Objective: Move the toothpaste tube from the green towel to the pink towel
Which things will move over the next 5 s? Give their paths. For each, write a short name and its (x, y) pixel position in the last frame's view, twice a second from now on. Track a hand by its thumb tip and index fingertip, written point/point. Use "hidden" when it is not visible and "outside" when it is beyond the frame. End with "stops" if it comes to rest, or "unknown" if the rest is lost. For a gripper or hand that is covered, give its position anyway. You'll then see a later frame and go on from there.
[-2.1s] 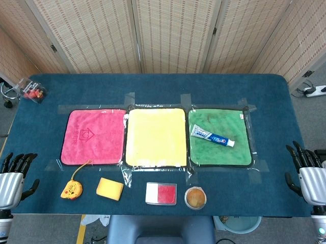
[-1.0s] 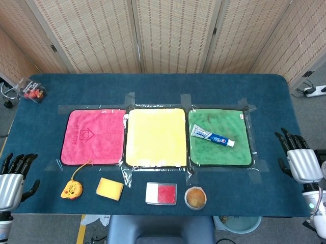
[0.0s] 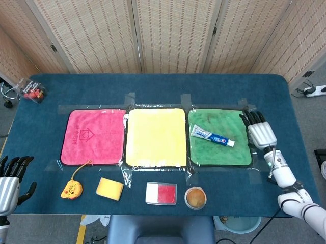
blue and white toothpaste tube: (212, 136) (211, 136) (198, 131) (190, 128) (190, 128) (190, 128) (187, 128) (178, 130) (172, 131) stops
left robot hand: (35, 183)/(33, 157) (33, 184)/(31, 158) (32, 184)/(30, 159) (28, 186)/(25, 160) (27, 187)/(24, 161) (27, 188)/(23, 162) (26, 188)/(23, 162) (24, 189)/(21, 163) (24, 189)/(21, 163) (28, 189)/(26, 163) (30, 189)/(28, 164)
right robot hand: (249, 144)/(240, 115) (234, 141)/(222, 114) (217, 142)/(203, 116) (192, 145)/(173, 121) (195, 139)/(176, 115) (205, 131)/(186, 107) (196, 136)/(178, 114) (180, 143)/(159, 122) (174, 145)/(152, 123) (187, 143)/(170, 119) (192, 145)/(179, 120)

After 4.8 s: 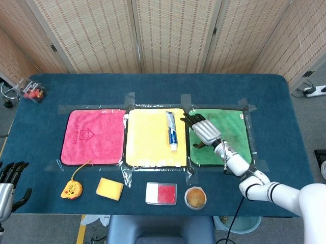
blue and white toothpaste tube: (172, 131) (172, 131) (172, 131) (172, 131) (167, 131) (157, 135) (151, 141) (151, 141) (149, 141) (141, 142) (137, 143)
left robot hand: (30, 189)/(28, 163) (30, 190)/(28, 164) (28, 191)/(27, 165) (27, 191)/(26, 167) (26, 192)/(24, 168) (23, 193)/(21, 169) (23, 192)/(21, 168) (30, 187)/(29, 163) (27, 189)/(26, 164) (25, 189)/(24, 164) (41, 178)/(45, 156)
right robot hand: (194, 145)/(180, 119) (188, 144)/(177, 122) (187, 145)/(175, 121) (189, 143)/(179, 127) (184, 143)/(173, 129) (170, 147)/(158, 131) (161, 151)/(148, 136) (181, 146)/(168, 130) (172, 155)/(157, 140) (162, 153)/(147, 139) (181, 142)/(166, 125)

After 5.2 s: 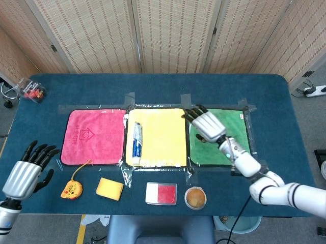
blue and white toothpaste tube: (137, 143) (137, 143) (137, 143) (137, 143) (137, 143) (127, 138) (113, 130) (108, 123) (112, 127) stops
left robot hand: (52, 170)/(60, 150) (94, 157)/(110, 146) (125, 160)/(137, 154) (140, 159)/(150, 155) (140, 157)/(146, 153) (128, 151)/(132, 146) (115, 142)/(119, 136) (120, 135)/(127, 129) (123, 132)/(132, 121) (128, 130)/(134, 120) (129, 127)/(133, 118)
right robot hand: (197, 135)/(182, 116) (243, 143)/(230, 120) (251, 149)/(239, 126) (253, 151)/(243, 127) (254, 151)/(244, 127) (254, 151)/(244, 127) (254, 150)/(244, 126) (254, 151)/(245, 127) (256, 152)/(247, 128) (258, 153)/(249, 128) (262, 153)/(253, 128)

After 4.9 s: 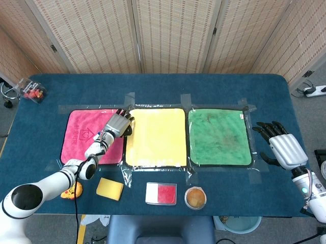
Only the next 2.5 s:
blue and white toothpaste tube: (112, 127) (107, 129) (101, 133) stops
left robot hand: (130, 127)/(134, 118) (127, 127)/(129, 118) (117, 125)/(119, 119) (101, 121)/(107, 110) (67, 131)/(75, 115) (43, 142)/(51, 125)
right robot hand: (261, 153)/(253, 128) (262, 153)/(254, 128) (262, 153)/(254, 128) (268, 154)/(260, 127) (274, 160)/(266, 131) (278, 165)/(271, 135)

